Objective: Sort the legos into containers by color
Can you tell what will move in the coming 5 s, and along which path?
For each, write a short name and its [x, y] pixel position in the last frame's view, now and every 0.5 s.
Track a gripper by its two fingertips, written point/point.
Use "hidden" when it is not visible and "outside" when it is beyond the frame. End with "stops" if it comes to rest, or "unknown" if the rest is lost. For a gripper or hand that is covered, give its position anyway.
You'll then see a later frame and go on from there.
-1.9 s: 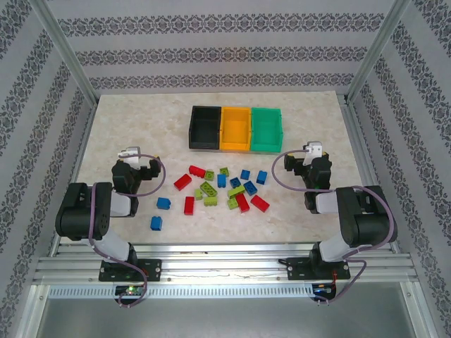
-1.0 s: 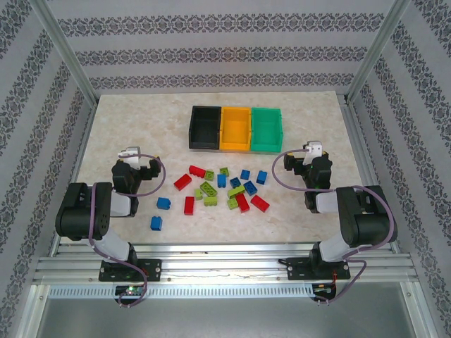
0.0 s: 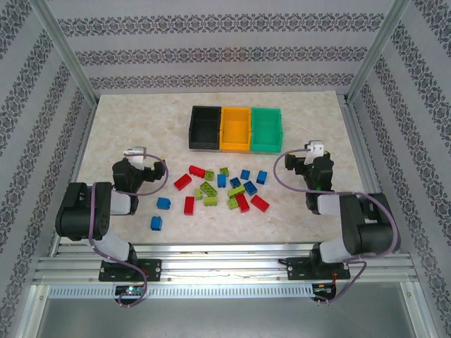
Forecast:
red lego brick: [260, 204] [260, 204] [260, 204] [260, 204] hidden [271, 134] hidden hidden [267, 132] stops
robot's left gripper: [138, 156]/[160, 159] [129, 145]/[152, 143] [141, 172]/[160, 161] [142, 184]/[161, 173] [137, 187]/[158, 177] stops
robot's right gripper: [292, 151]/[316, 151] [288, 152]/[309, 157] [258, 197]/[275, 197] [255, 207]/[271, 203] [257, 205]/[264, 203] [269, 145]/[275, 146] [263, 131]/[275, 133] [240, 199]/[252, 196] [238, 208]/[250, 204] [240, 206]/[247, 203] [261, 155]/[269, 155]

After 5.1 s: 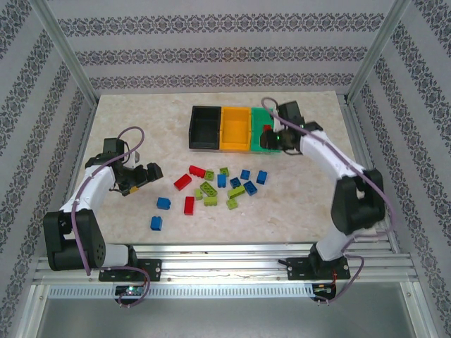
red lego brick: [183, 182] [183, 182] [183, 182] [183, 182] [182, 182] [183, 179] [201, 158] [245, 130] [266, 134] [261, 137] [261, 137]
robot's left gripper: [139, 187]/[159, 177] [137, 186]/[158, 176] [144, 186]/[161, 177] [168, 178]/[184, 175] [176, 180]/[191, 182] [179, 183]/[186, 184] [196, 154]/[203, 155] [246, 124]/[251, 123] [256, 122]/[267, 117] [249, 124]/[261, 120] [186, 141]/[198, 133]
robot's right gripper: [263, 143]/[271, 144] [259, 128]/[271, 130] [259, 150]/[271, 151] [267, 161]/[281, 161] [270, 167]/[284, 166] [270, 166]/[284, 165] [278, 169]/[292, 171] [279, 174]/[292, 177] [279, 177]/[291, 181] [262, 185]/[275, 186] [219, 169]/[232, 166]

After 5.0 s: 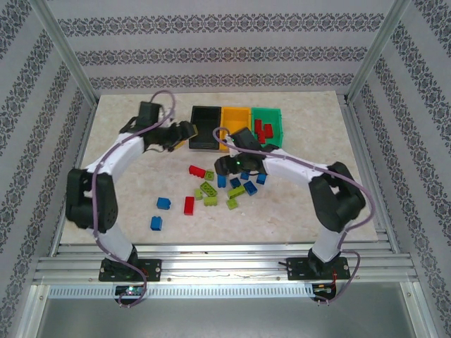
red lego brick: [197, 171] [197, 171] [199, 172] [215, 161] [240, 141] [260, 125] stops
red lego brick: [189, 206] [189, 206] [189, 206] [189, 206] [189, 206] [189, 206] hidden hidden [187, 201] [196, 199] [206, 154]
robot's left gripper: [185, 142]/[196, 133] [139, 165]/[148, 153] [139, 176]/[149, 165] stops
robot's right gripper: [218, 168]/[231, 166] [191, 163]/[203, 159] [193, 175]/[197, 173] [221, 142]/[225, 141] [262, 127]/[269, 130] [245, 144]/[253, 145] [194, 202]/[202, 200] [184, 207]/[194, 203] [179, 203]/[192, 197] [192, 198]/[196, 196] [201, 160]/[206, 160]

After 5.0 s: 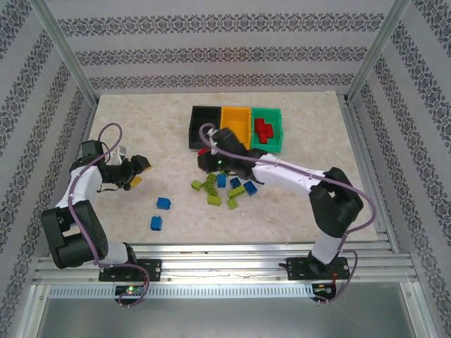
red lego brick: [206, 154] hidden [270, 132] [271, 137] stops
blue lego brick: [261, 177] [261, 177] [261, 177] [261, 177] [261, 177] hidden hidden hidden [240, 133] stops
robot's right gripper: [201, 161]/[205, 161] [261, 126]/[264, 128] [267, 127]/[275, 131] [251, 171]/[262, 172] [252, 176]/[265, 176] [257, 177]/[271, 176] [257, 173]/[263, 173] [235, 124]/[242, 124] [239, 142]/[249, 141] [249, 186]/[259, 184] [246, 194]/[256, 191]

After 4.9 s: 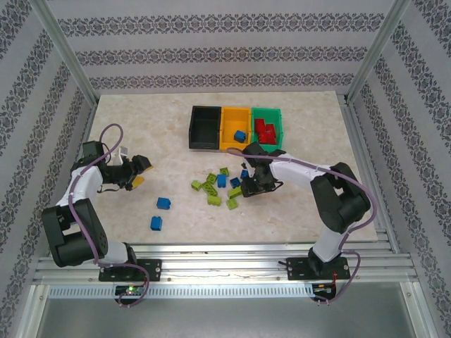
blue lego brick: [245, 175] hidden [245, 175] [245, 175] [245, 175] [245, 175] hidden [237, 119] stops
robot's right gripper: [247, 194]/[257, 191] [247, 189]/[254, 187] [236, 144]/[243, 143] [232, 141]/[243, 140] [240, 172]/[252, 171] [239, 173]/[248, 172] [239, 169]/[246, 168] [233, 119]/[241, 120] [231, 125]/[241, 127] [219, 172]/[229, 168] [215, 182]/[226, 179]

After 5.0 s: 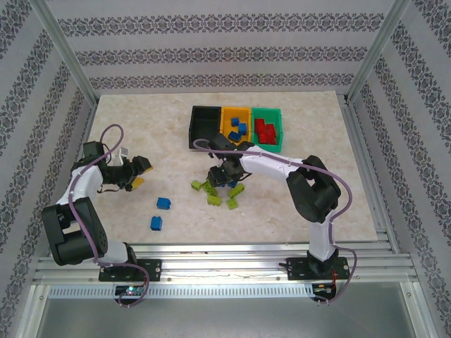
blue lego brick: [221, 181] hidden hidden hidden hidden hidden [228, 120] stops
blue lego brick: [233, 182] [249, 181] [266, 180] hidden [288, 178] [288, 178] [288, 178] hidden hidden hidden hidden
robot's left gripper: [143, 179]/[152, 168] [143, 179]/[152, 168] [143, 179]/[152, 168] [143, 179]/[152, 168] [143, 179]/[152, 168] [143, 180]/[152, 169] [143, 181]/[152, 169] [143, 183]/[152, 171] [149, 193]/[165, 186] [154, 202]/[171, 198] [155, 204]/[171, 203]
robot's right gripper: [215, 182]/[226, 179] [216, 182]/[227, 178] [217, 185]/[226, 182] [218, 180]/[224, 178] [226, 139]/[232, 139] [223, 113]/[234, 113] [248, 142]/[260, 141] [280, 177]/[292, 179] [280, 178]/[292, 181] [279, 181]/[290, 184] [277, 179]/[288, 183]

